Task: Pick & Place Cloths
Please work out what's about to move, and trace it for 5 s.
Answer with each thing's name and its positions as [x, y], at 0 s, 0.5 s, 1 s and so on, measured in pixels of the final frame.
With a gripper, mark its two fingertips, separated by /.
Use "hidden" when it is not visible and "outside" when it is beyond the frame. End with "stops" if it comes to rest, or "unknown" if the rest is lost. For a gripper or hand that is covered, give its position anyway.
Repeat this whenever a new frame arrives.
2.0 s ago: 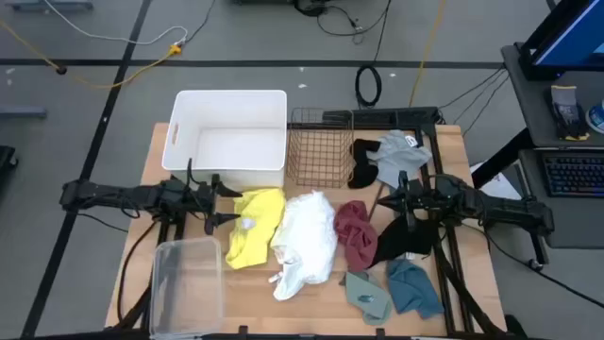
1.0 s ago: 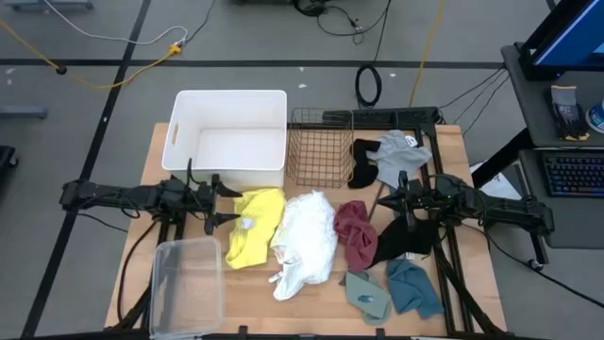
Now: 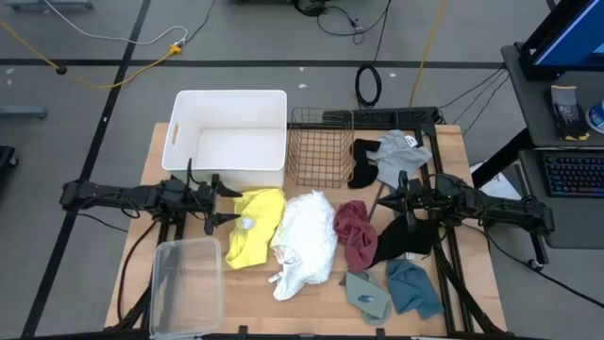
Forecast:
robot's left gripper: [243, 197]/[241, 216] [243, 197]/[241, 216] [243, 196]/[241, 216] [242, 192]/[238, 209] [227, 204]/[210, 222] [224, 218]/[203, 237] [243, 220]/[230, 242] [243, 202]/[240, 225] stops
robot's right gripper: [377, 202]/[377, 202] [377, 198]/[377, 198] [377, 197]/[377, 197] [382, 172]/[382, 172] [367, 169]/[368, 168] [368, 170]/[371, 164] [369, 178]/[372, 165] [367, 179]/[371, 166] [364, 174]/[365, 169] [365, 171]/[365, 171] [368, 165]/[368, 165]

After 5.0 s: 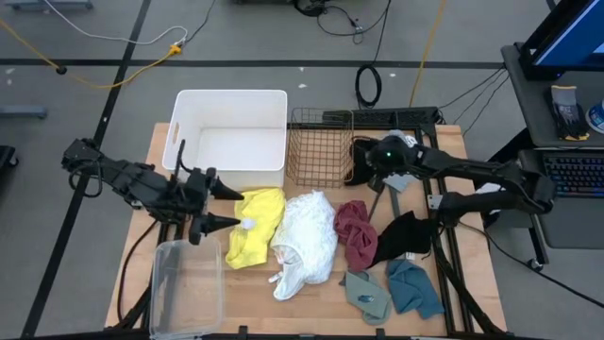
black socks: [362, 161] [363, 165] [363, 168] [363, 168] [363, 168] [363, 168] [363, 168] [363, 170] [367, 168] [375, 147] [383, 121]
robot's left gripper: [246, 198]/[242, 222] [244, 175]/[244, 200] [251, 165]/[259, 188] [260, 170]/[269, 193] [260, 175]/[267, 199] [260, 176]/[267, 199] [260, 176]/[267, 199] [260, 176]/[267, 199] [260, 175]/[267, 199] [259, 161]/[268, 185] [259, 159]/[268, 182]
robot's right gripper: [368, 165]/[368, 165] [373, 152]/[373, 152] [381, 121]/[381, 121] [378, 156]/[378, 153] [374, 187]/[376, 170] [366, 186]/[371, 171] [362, 181]/[368, 167] [365, 183]/[369, 174] [376, 176]/[376, 176] [382, 142]/[382, 142] [398, 110]/[398, 110]

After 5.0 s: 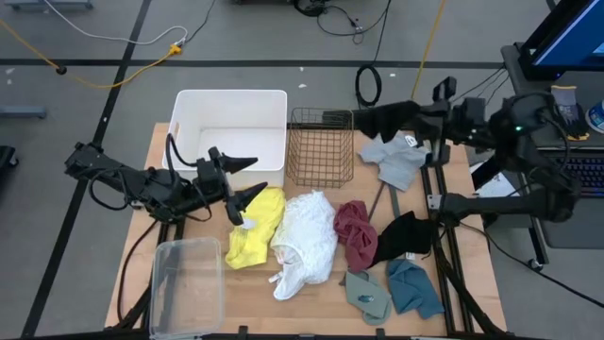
black socks: [383, 121] [344, 143] [314, 161] [301, 168] [291, 172] [289, 176] [279, 186] [262, 202] [244, 218] [212, 250] [197, 275]
robot's left gripper: [259, 159]/[268, 182] [274, 166]/[281, 194] [286, 155]/[296, 181] [290, 150]/[298, 175] [296, 153]/[301, 174] [299, 166]/[300, 167] [287, 172]/[287, 172] [273, 190]/[273, 190] [257, 219]/[257, 219] [219, 252]/[219, 252] [198, 285]/[199, 286]
robot's right gripper: [398, 110]/[398, 110] [352, 123]/[352, 123] [320, 143]/[320, 143] [301, 152]/[301, 152] [292, 162]/[292, 162] [292, 162]/[292, 160] [311, 177]/[311, 168] [339, 180]/[338, 169] [344, 182]/[344, 171] stops

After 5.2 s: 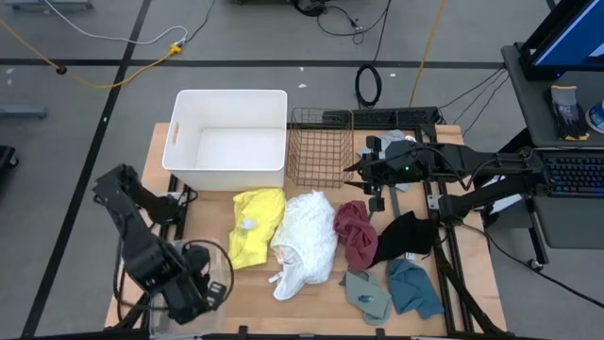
robot's left gripper: [196, 294]/[196, 294] [191, 292]/[191, 292] [194, 290]/[195, 290] [190, 282]/[198, 285] [182, 284]/[200, 291] [203, 262]/[218, 268] [218, 238]/[229, 249] [218, 236]/[229, 249] [219, 238]/[229, 251] [221, 243]/[231, 256] [232, 244]/[238, 260]
robot's right gripper: [345, 182]/[344, 172] [352, 186]/[352, 177] [365, 196]/[367, 188] [376, 219]/[377, 211] [386, 224]/[386, 216] [399, 248]/[396, 241] [402, 274]/[399, 268] [403, 279]/[399, 271] [401, 272]/[397, 264] [401, 270]/[399, 265] [394, 271]/[394, 271]

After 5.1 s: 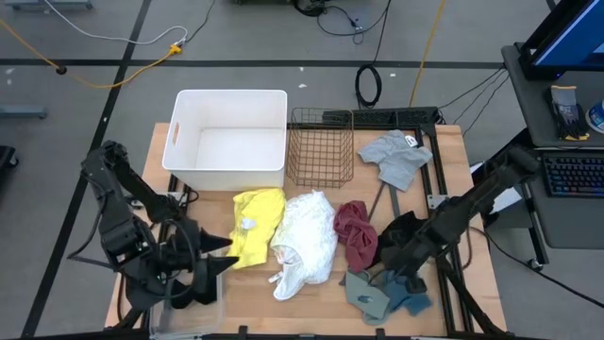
blue socks: [403, 290] [378, 285] [361, 268] [346, 252] [331, 242] [329, 246] [326, 251] [322, 255] [311, 260] [272, 270] [232, 280]
robot's left gripper: [235, 242]/[241, 259] [253, 227]/[259, 246] [273, 222]/[278, 243] [311, 228]/[313, 254] [332, 234]/[331, 259] [333, 235]/[331, 261] [335, 236]/[335, 243] [332, 253]/[332, 253] [311, 267]/[311, 267] [271, 281]/[271, 281] [231, 285]/[231, 285]
robot's right gripper: [391, 274]/[390, 274] [376, 270]/[376, 270] [370, 249]/[370, 249] [357, 232]/[357, 232] [330, 222]/[330, 222] [314, 226]/[314, 226] [315, 230]/[315, 230] [324, 242]/[321, 235] [345, 241]/[341, 231] stops

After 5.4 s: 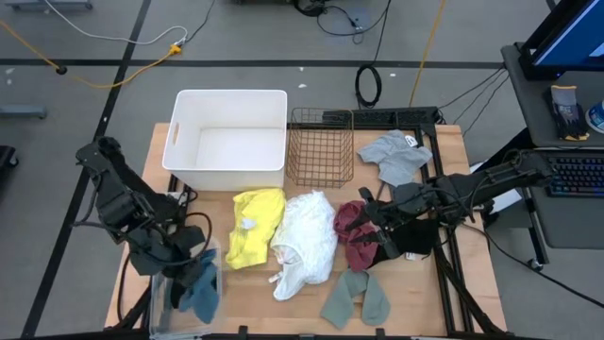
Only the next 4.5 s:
blue socks: [201, 288] [189, 285] [193, 281] stops
robot's left gripper: [201, 287]/[201, 287] [189, 281]/[189, 281] [189, 291]/[189, 291] [187, 286]/[187, 286] [185, 288]/[185, 288] [186, 284]/[191, 288] [175, 287]/[187, 300] [187, 284]/[199, 298] [215, 264]/[224, 277] [235, 262]/[240, 278]
robot's right gripper: [350, 241]/[346, 232] [350, 241]/[347, 232] [350, 241]/[347, 232] [350, 241]/[347, 232] [351, 241]/[347, 232] [352, 242]/[348, 232] [365, 262]/[359, 254] [373, 286]/[366, 278] [376, 290]/[369, 283] [381, 290]/[373, 284]

